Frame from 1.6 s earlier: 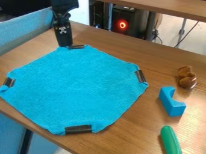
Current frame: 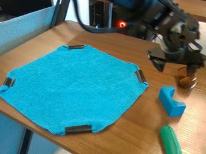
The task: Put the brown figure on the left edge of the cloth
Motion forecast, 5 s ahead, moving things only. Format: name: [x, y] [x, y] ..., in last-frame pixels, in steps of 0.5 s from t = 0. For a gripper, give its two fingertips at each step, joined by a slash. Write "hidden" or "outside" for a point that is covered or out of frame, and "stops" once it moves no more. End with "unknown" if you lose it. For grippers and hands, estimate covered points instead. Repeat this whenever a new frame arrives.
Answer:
brown and white plush figure: [187, 77] [187, 77] [187, 77] [188, 77] [192, 73] [172, 45] [122, 41] [83, 45] [42, 48] [34, 70] [47, 73]
robot gripper: [161, 72]/[191, 77] [177, 76]/[204, 80] [181, 78]/[204, 80] [183, 78]/[201, 79] [190, 75]/[196, 75] [169, 45]/[175, 45] [118, 39]/[123, 36] [78, 43]/[83, 40] [38, 47]/[42, 43] [19, 60]/[28, 62] [20, 51]/[35, 59]

